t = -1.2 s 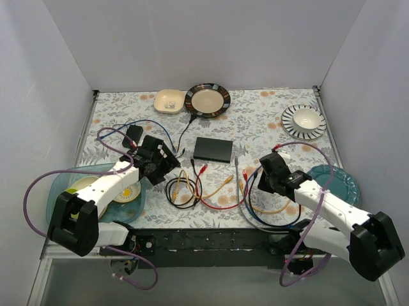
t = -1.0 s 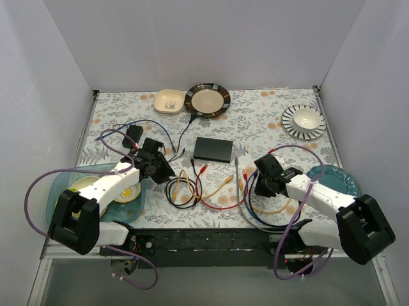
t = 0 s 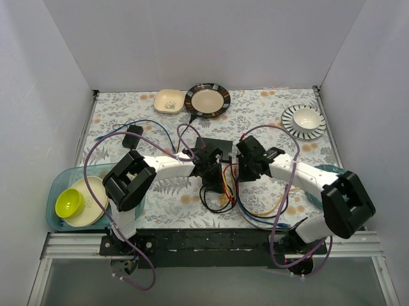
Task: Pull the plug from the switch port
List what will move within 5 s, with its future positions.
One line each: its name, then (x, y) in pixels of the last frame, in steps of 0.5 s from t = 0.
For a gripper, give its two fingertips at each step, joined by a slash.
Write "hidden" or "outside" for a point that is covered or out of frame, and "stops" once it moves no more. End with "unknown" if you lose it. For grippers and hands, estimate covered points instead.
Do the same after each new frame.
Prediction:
coiled black cable: (218, 194) (219, 193) (218, 193) (219, 194) (231, 188) (252, 177) (254, 175) (259, 169) stops
red cable: (232, 183) (231, 183) (226, 185) (232, 186) (255, 179) (283, 169) stops
looped yellow cable: (227, 185) (227, 184) (224, 187) (226, 187) (245, 179) (276, 170) stops
long yellow cable: (275, 196) (276, 196) (276, 196) (277, 198) (284, 201) (294, 204) stops
blue cable: (257, 201) (258, 200) (258, 200) (259, 201) (267, 201) (280, 197) stops
gray cable: (253, 204) (253, 204) (253, 204) (254, 205) (263, 204) (272, 203) stops
long black cable: (261, 198) (267, 199) (268, 201) (271, 202) (282, 201) (293, 198) stops
robot's left gripper: (221, 192)/(224, 192) (208, 185)/(224, 182) (177, 181)/(193, 173) (164, 184)/(179, 173) (169, 185)/(184, 175) (172, 177)/(186, 167) (173, 177)/(187, 167) (172, 168)/(185, 157) (186, 135)/(188, 133) (192, 139)/(193, 138) (195, 156)/(196, 155)
robot's right gripper: (240, 181)/(240, 181) (226, 163)/(229, 162) (214, 175)/(215, 175) (207, 194)/(208, 194) (241, 187)/(241, 187) (255, 164)/(255, 164) (234, 194)/(234, 194) (244, 179)/(244, 179) (232, 146)/(232, 146) (236, 150)/(236, 150) (234, 154)/(234, 154)

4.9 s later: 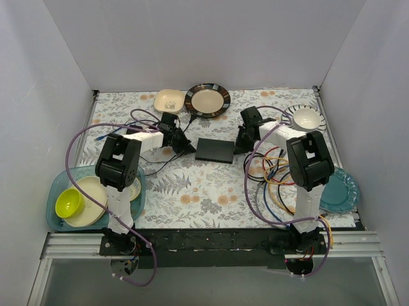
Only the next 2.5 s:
black network switch: (215, 150) (211, 157) stops
robot's left gripper: (196, 152)/(196, 151) (190, 167)/(191, 166) (180, 157)/(181, 157) (187, 158)/(188, 157) (182, 164)/(185, 161) (160, 152)/(177, 138)
robot's right gripper: (234, 153)/(234, 153) (230, 173)/(230, 173) (239, 166)/(239, 166) (234, 157)/(234, 157) (234, 161)/(234, 161) (216, 143)/(228, 141)

